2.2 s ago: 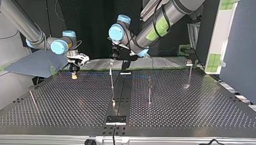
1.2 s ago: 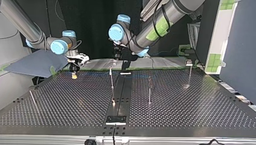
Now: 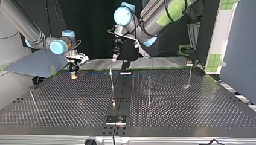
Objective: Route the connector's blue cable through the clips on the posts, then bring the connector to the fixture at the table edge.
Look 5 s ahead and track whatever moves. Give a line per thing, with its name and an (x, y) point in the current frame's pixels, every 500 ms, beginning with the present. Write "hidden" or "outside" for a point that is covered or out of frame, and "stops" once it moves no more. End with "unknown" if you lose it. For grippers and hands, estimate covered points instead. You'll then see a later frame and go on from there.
thin blue cable: (131, 75) (131, 75) (131, 75) (131, 75) (131, 75) (129, 74) (125, 72) (119, 71) (115, 70) stops
small dark connector: (77, 75) (77, 76) (78, 76) (78, 75) (77, 76) (73, 79) (61, 83) (41, 85) (30, 83) (32, 81) (33, 82)
robot's left gripper: (114, 59) (115, 54) (120, 50) (128, 46) (134, 42) (139, 35) (145, 27) (150, 21) (150, 24) stops
robot's right gripper: (75, 75) (75, 75) (76, 75) (76, 75) (76, 75) (72, 78) (61, 83) (38, 85) (25, 82) (31, 80) (29, 81)

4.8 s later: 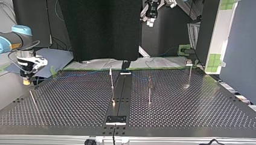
small dark connector: (32, 81) (36, 83) (36, 84) stops
robot's right gripper: (29, 81) (33, 82) (33, 84) (32, 84) stops

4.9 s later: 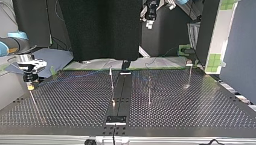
robot's right gripper: (33, 86) (33, 86) (34, 86) (33, 86) (33, 86) (33, 86) (32, 86) (30, 86) (26, 85) (24, 80) (23, 79)

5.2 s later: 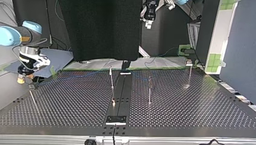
robot's left gripper: (148, 27) (148, 27) (147, 30) (152, 31) (156, 32) (156, 33) (159, 33) stops
robot's right gripper: (25, 79) (38, 72) (55, 69) (74, 68) (88, 61) (104, 57) (114, 52) (119, 47) (115, 47) stops

